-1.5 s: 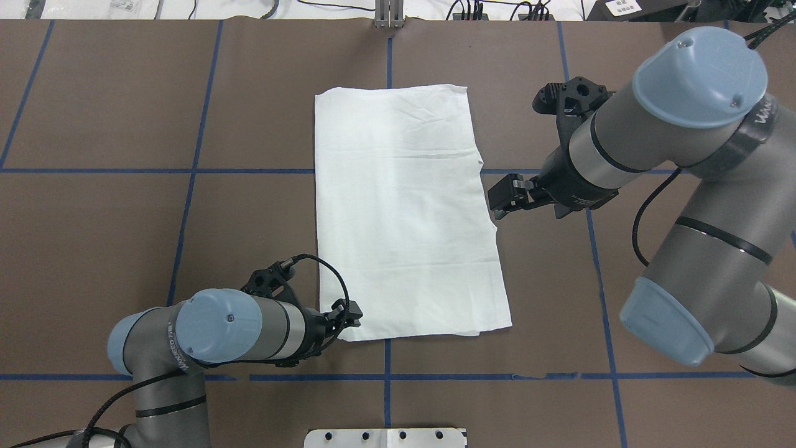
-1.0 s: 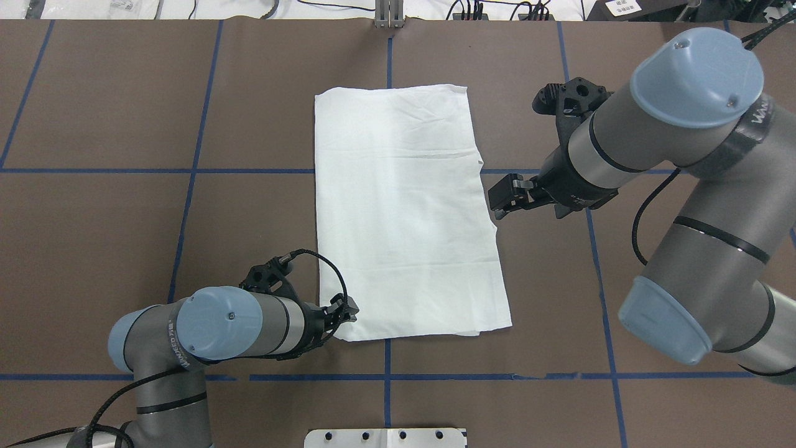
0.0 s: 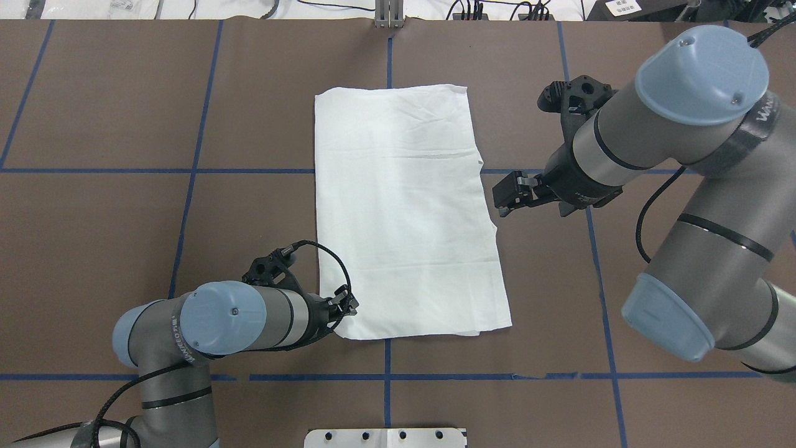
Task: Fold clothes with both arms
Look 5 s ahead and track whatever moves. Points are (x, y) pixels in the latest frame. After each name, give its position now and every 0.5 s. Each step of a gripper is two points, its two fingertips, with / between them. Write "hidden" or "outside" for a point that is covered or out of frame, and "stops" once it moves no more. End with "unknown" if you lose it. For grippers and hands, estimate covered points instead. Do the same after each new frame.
robot's left gripper: (333, 325)/(354, 309) (333, 323)/(352, 309) (336, 321)/(348, 312) (338, 321)/(347, 314) (340, 320)/(342, 318) stops
robot's right gripper: (502, 211)/(558, 211) (503, 212)/(558, 211) (502, 212)/(558, 212) (503, 212)/(558, 211) (502, 212)/(557, 212) (486, 231)/(541, 240) (459, 281)/(510, 303) (459, 303)/(506, 327) (450, 310)/(494, 333) (450, 317)/(493, 340) (450, 318)/(493, 342)

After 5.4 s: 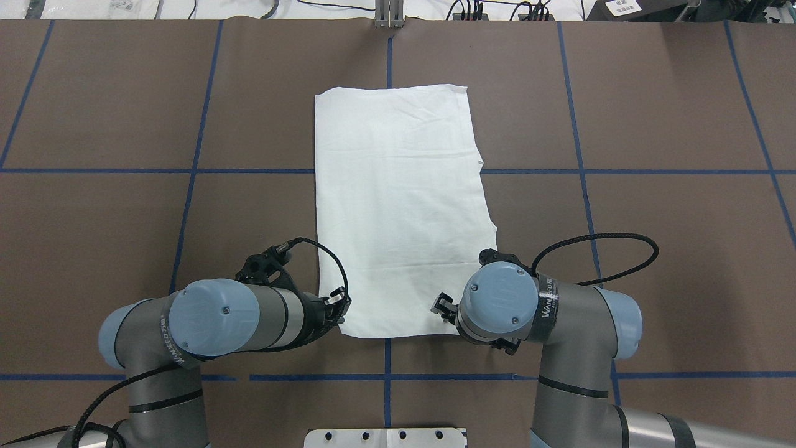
white cloth: (403, 214) (403, 214) (403, 214) (403, 214) (403, 214) (399, 232) (394, 277) (392, 282) (392, 259) (392, 238) (391, 233)
robot's left gripper: (340, 317)/(341, 317) (340, 317)/(340, 316) (341, 317)/(341, 316) (341, 317)/(342, 316) (345, 316)/(345, 316) (343, 324)/(344, 323) (328, 378)/(329, 377) (326, 354)/(327, 353) (312, 251)/(313, 250) (315, 203)/(316, 202) (319, 174)/(319, 174)
robot's right gripper: (449, 318)/(492, 341) (452, 320)/(488, 340) (448, 321)/(481, 339) (453, 327)/(458, 329) (451, 319)/(454, 321) (447, 330)/(450, 332) (447, 390)/(451, 392) (449, 344)/(453, 346) (451, 243)/(454, 245) (437, 193)/(441, 195) (436, 184)/(439, 186)

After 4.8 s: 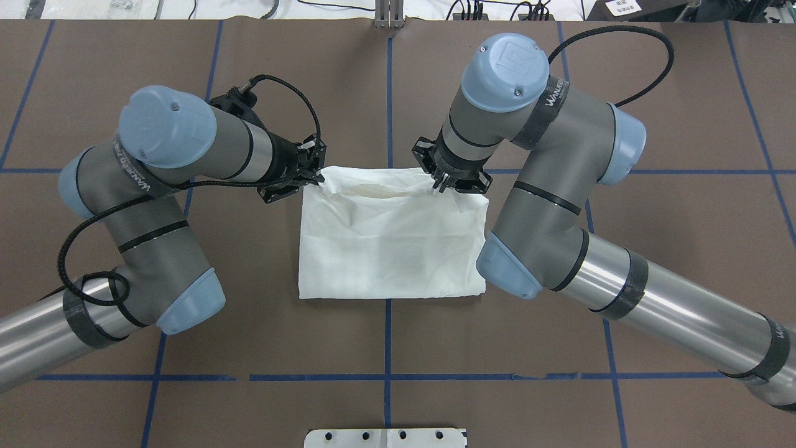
robot's left gripper: (319, 178)/(320, 177) (317, 174)/(318, 173) (310, 177)/(323, 165) (283, 172)/(316, 138) (219, 139)/(258, 114) (65, 76)/(113, 70) outside outside outside outside outside
robot's right gripper: (438, 185)/(441, 187) (432, 183)/(435, 185) (420, 172)/(443, 186) (422, 151)/(464, 176) (497, 108)/(542, 126) (627, 68)/(678, 77) (771, 82)/outside outside outside outside outside

